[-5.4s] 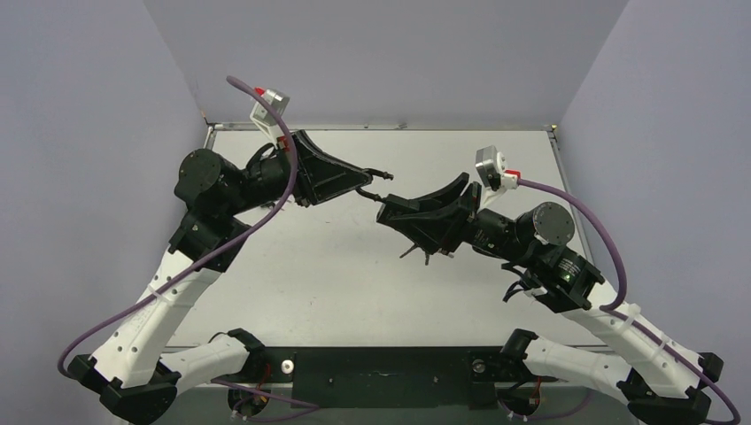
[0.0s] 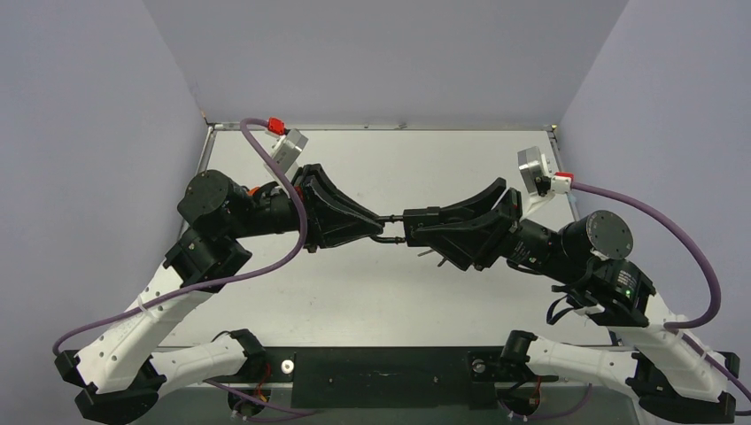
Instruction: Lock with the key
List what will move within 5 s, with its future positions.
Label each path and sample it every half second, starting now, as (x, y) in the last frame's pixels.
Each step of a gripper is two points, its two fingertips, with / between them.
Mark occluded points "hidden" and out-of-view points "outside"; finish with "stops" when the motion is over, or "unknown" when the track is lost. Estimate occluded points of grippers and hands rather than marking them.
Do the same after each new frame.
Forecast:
black padlock: (406, 228) (405, 225) (403, 221) (402, 218) (401, 215) (399, 212) (398, 209) (397, 206) (395, 203) (394, 199) (389, 199)
robot's left gripper: (384, 224)/(384, 225) (383, 217)/(383, 218) (382, 207)/(382, 207) (384, 202)/(384, 202) (384, 202)/(384, 202) (394, 198)/(394, 199) (402, 196)/(402, 196) (395, 211)/(396, 211) (386, 209)/(387, 209) (382, 201)/(383, 201) (381, 198)/(382, 198)
robot's right gripper: (414, 227)/(416, 219) (411, 218)/(411, 210) (404, 212)/(404, 204) (401, 205)/(400, 198) (395, 205)/(395, 197) (400, 196)/(402, 188) (399, 187)/(405, 180) (381, 192)/(389, 187) (370, 193)/(378, 188) (368, 189)/(377, 185) (369, 184)/(377, 182)

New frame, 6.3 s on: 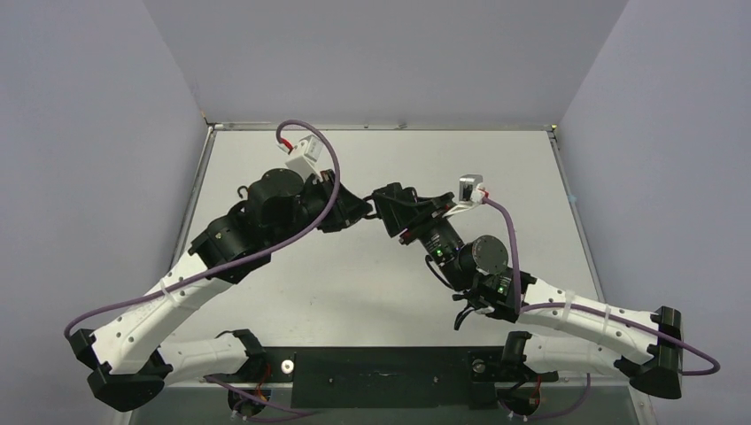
black padlock: (384, 203) (387, 229) (388, 244) (387, 245) (386, 246) (385, 246) (383, 247) stops
bunch of keys: hidden hidden (374, 278) (376, 279) (378, 279) (380, 279) (382, 280) (384, 280) (387, 281) stops
robot's left gripper: (369, 203)/(370, 203) (313, 95)/(313, 95) (353, 164)/(357, 167) (368, 230)/(367, 238) (386, 243)/(389, 252) (370, 221)/(374, 231) (378, 231)/(380, 245) (386, 237)/(385, 250) (390, 246)/(390, 246) (379, 204)/(379, 204) (354, 133)/(354, 133)
robot's right gripper: (371, 201)/(377, 199) (361, 261)/(367, 258) (374, 265)/(380, 259) (382, 278)/(388, 271) (379, 276)/(385, 269) (377, 286)/(382, 279) (374, 294)/(378, 287) (373, 297)/(377, 289) (374, 297)/(378, 290) (383, 259)/(401, 227) (398, 144)/(419, 119)

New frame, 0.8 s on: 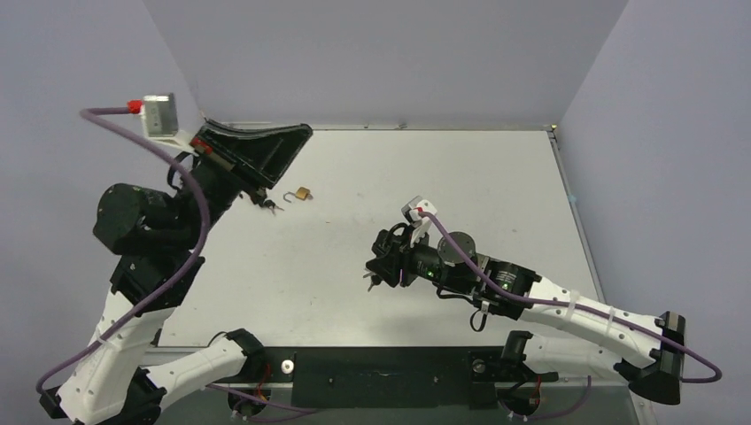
bunch of keys: (373, 278) (375, 279) (377, 279) (379, 279) (382, 280) (384, 280) (386, 280) (388, 281) (390, 281) stops
robot's left gripper: (314, 124)/(314, 124) (370, 212)/(373, 218) (382, 245)/(383, 254) (375, 227)/(380, 236) (374, 229)/(377, 242) (383, 234)/(383, 249) (388, 243)/(388, 248) (385, 228)/(385, 229) (367, 162)/(367, 162) (355, 106)/(355, 106) (353, 94)/(353, 94)
robot's right gripper: (368, 263)/(374, 259) (380, 272)/(386, 266) (380, 276)/(386, 270) (378, 280)/(383, 273) (376, 291)/(381, 284) (373, 296)/(377, 289) (373, 297)/(377, 289) (376, 285)/(385, 271) (410, 174)/(434, 148) (379, 145)/(391, 118) (377, 128)/(380, 113)

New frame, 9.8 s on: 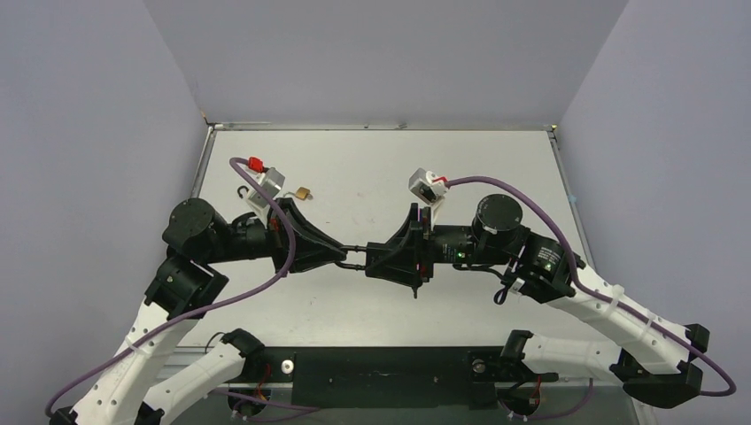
black padlock: (366, 257) (373, 251) (378, 244) (378, 233) (379, 221) (383, 206) (387, 193) (389, 183) (391, 172) (390, 154) (390, 137)
bunch of keys: (414, 285) (419, 281) (419, 274) (409, 265) (400, 254) (396, 238) (393, 225) (391, 215) (388, 205) (383, 184) (378, 165)
robot's left gripper: (350, 251)/(350, 251) (370, 252)/(370, 253) (367, 233)/(368, 234) (371, 231)/(371, 231) (366, 217)/(367, 217) (379, 199)/(380, 199) (381, 193)/(382, 193) (382, 183)/(383, 183) (383, 175)/(384, 175) (376, 165)/(377, 165) (377, 133)/(378, 133)
robot's right gripper: (365, 270)/(367, 263) (374, 264)/(376, 257) (367, 248)/(371, 241) (366, 235)/(372, 230) (361, 219)/(368, 214) (370, 197)/(378, 194) (370, 190)/(378, 187) (369, 181)/(377, 179) (370, 173)/(378, 171) (363, 159)/(370, 157) (366, 134)/(371, 132)

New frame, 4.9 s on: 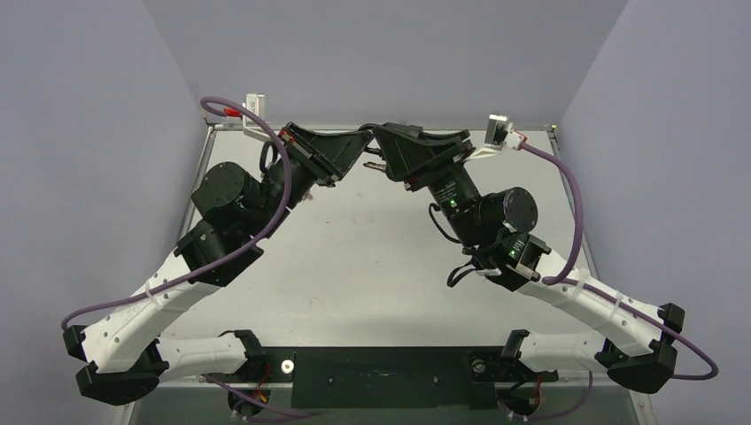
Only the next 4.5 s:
black padlock: (390, 139) (386, 141) (377, 156) (378, 143) (370, 127) (360, 121) (349, 123) (338, 129) (348, 154) (373, 206)
bunch of keys: (378, 167) (377, 170) (372, 184) (371, 170) (363, 157) (354, 150) (344, 153) (335, 159) (345, 188) (369, 245)
robot's left gripper: (375, 137)/(375, 137) (371, 154)/(372, 154) (370, 163)/(372, 163) (379, 149)/(380, 148) (367, 134)/(368, 134) (356, 122)/(358, 122) (347, 133)/(349, 133) (336, 138)/(339, 137) (328, 141)/(331, 140) (370, 222)/(373, 223)
robot's right gripper: (365, 137)/(370, 135) (356, 149)/(362, 147) (353, 159)/(360, 157) (358, 143)/(364, 142) (343, 129)/(349, 127) (333, 118)/(339, 116) (324, 127)/(330, 124) (313, 134)/(319, 131) (308, 138)/(315, 136) (344, 194)/(351, 191)

